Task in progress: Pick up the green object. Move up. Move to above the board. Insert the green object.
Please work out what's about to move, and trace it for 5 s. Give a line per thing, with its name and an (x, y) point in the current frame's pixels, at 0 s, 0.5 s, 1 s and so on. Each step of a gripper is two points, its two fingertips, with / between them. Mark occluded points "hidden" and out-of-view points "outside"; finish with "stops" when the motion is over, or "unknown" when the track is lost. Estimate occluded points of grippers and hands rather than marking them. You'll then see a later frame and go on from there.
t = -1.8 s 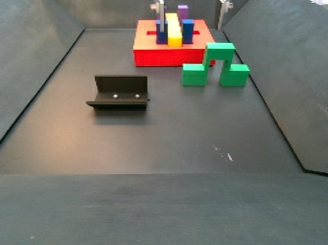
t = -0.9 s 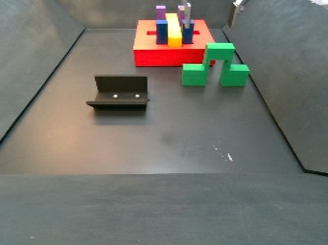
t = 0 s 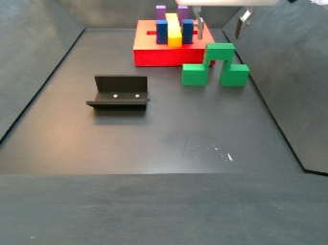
green arch-shaped block: (216, 65) (216, 65) (216, 65) (216, 65) (220, 65) (221, 65) (222, 64) (225, 56) (233, 23) hidden hidden
gripper: (199, 37)/(235, 38) (201, 44)/(236, 44) (202, 51)/(236, 50) (202, 58)/(236, 57) (211, 60)/(226, 59) (213, 60)/(228, 60) (213, 59)/(228, 59) (215, 57)/(230, 57) (219, 29)/(236, 29) outside outside

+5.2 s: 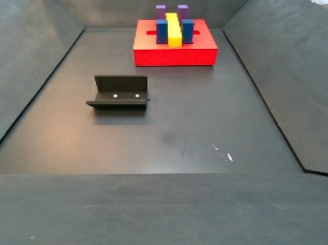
green arch-shaped block: hidden hidden hidden hidden (169, 6) (170, 8) (175, 7) (173, 13) (172, 17) stops
gripper: outside outside outside outside outside (162, 1)/(175, 0) outside (165, 5)/(178, 5) (165, 9)/(178, 10) stops

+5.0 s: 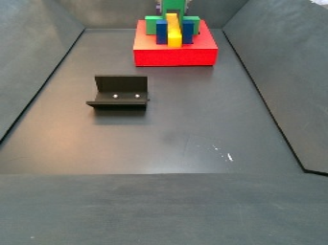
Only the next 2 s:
green arch-shaped block: (173, 18) (173, 18) (174, 20) (174, 23) (174, 25)
gripper: (165, 10)/(178, 11) (166, 11)/(178, 11) (168, 11)/(180, 12) (167, 14)/(179, 15) (167, 24)/(179, 24)

